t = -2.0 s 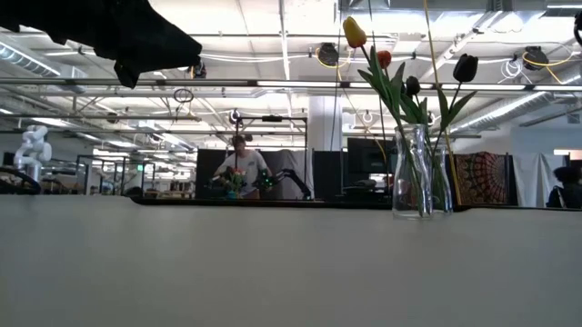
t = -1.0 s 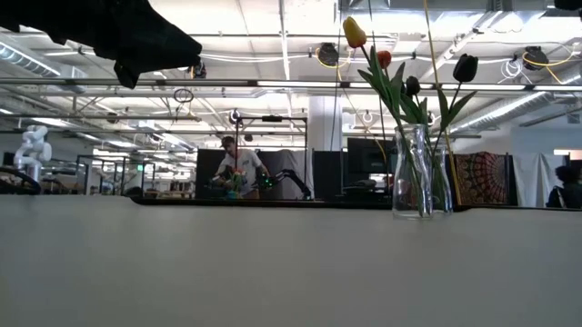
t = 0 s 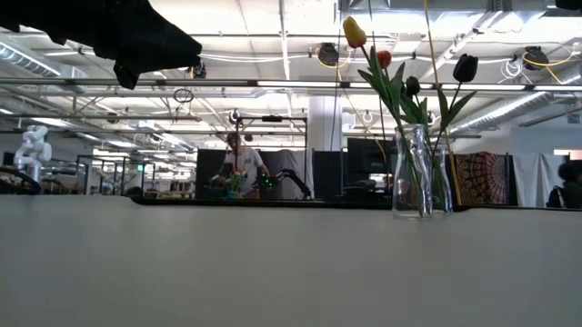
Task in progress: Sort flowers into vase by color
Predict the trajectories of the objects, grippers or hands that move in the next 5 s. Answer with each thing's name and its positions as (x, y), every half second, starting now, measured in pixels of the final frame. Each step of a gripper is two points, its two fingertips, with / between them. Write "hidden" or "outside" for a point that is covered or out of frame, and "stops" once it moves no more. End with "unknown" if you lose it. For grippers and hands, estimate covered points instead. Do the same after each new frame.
robot's left gripper: (199, 58)/(199, 47) (199, 59)/(199, 47) (199, 59)/(199, 47) (199, 58)/(199, 49) (182, 62)/(186, 59) (151, 77)/(155, 74) (141, 113)/(143, 108) (126, 118)/(120, 110) (105, 116)/(89, 111) (42, 104)/(5, 93) outside

